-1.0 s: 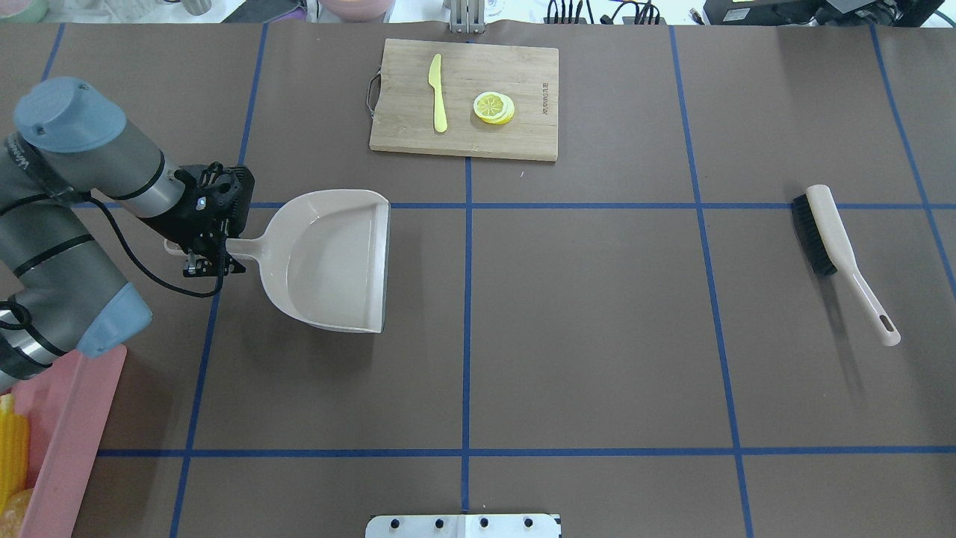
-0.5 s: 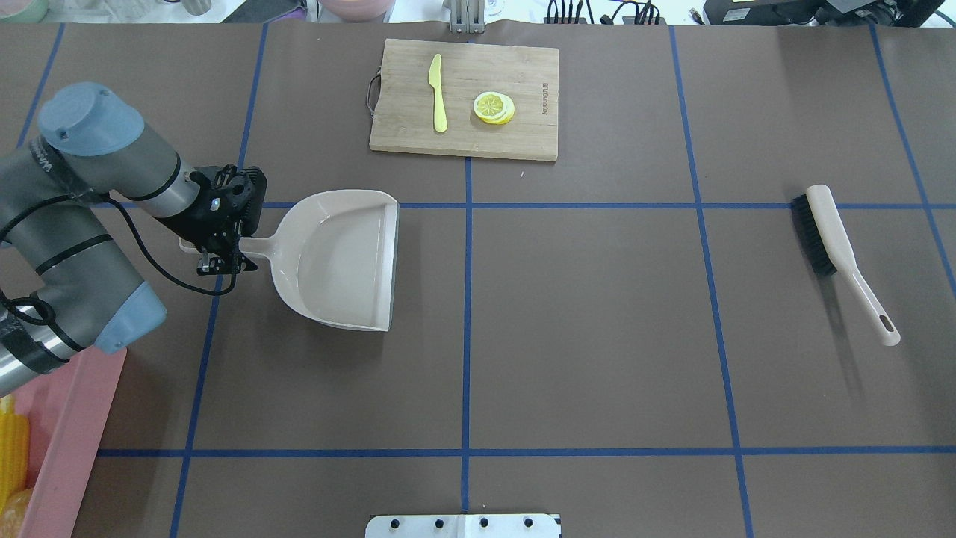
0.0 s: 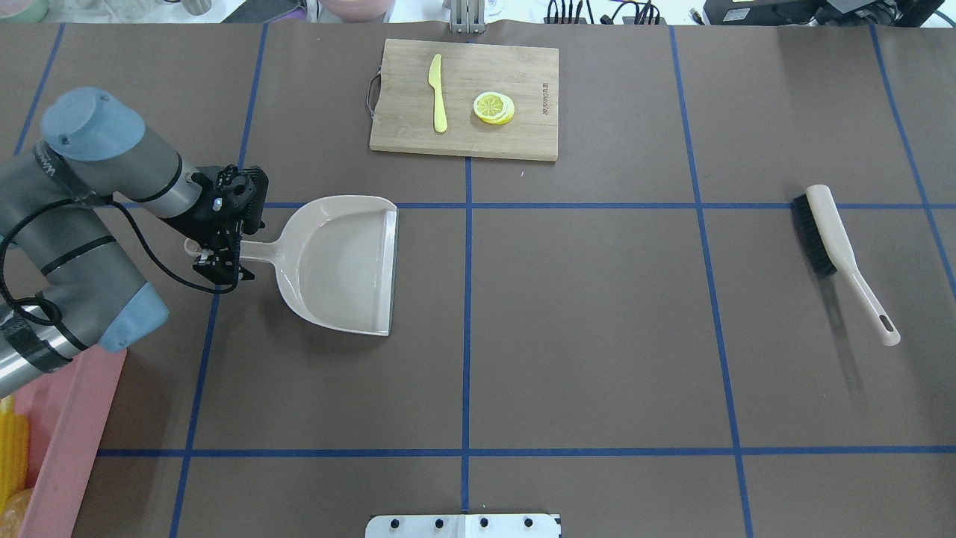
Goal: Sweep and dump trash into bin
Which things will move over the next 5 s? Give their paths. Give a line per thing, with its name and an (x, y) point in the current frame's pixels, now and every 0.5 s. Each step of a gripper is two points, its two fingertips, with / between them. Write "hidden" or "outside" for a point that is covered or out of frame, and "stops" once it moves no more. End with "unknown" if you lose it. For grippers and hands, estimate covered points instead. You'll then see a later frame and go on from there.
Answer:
robot's left gripper: (261, 236)/(253, 276) (251, 213)/(241, 265) (230, 183)/(230, 239) (122, 119)/(160, 162) outside/(13, 119) outside outside outside outside outside outside

